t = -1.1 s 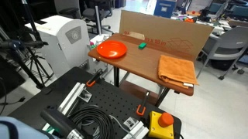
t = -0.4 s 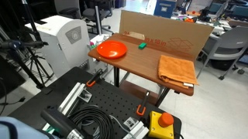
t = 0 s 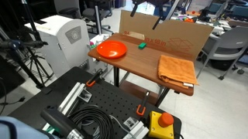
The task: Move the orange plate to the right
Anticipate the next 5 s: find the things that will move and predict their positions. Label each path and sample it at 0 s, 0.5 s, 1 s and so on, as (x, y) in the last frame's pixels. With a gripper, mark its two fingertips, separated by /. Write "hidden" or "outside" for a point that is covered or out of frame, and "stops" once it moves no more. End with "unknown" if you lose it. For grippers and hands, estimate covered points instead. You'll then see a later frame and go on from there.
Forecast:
orange plate: (112, 49) (112, 49) (112, 49) (112, 49) (108, 52) (109, 50) (120, 46) (135, 48) (137, 56) stops
gripper: (153, 29)/(133, 18) (134, 43)/(119, 35) (127, 54)/(113, 47) (123, 60)/(113, 55) (120, 60)/(118, 59) (120, 56)/(120, 55) (134, 48)/(133, 47) (152, 54)/(151, 54) (148, 64)/(147, 64) (152, 65)/(147, 61) (156, 55)/(143, 46)

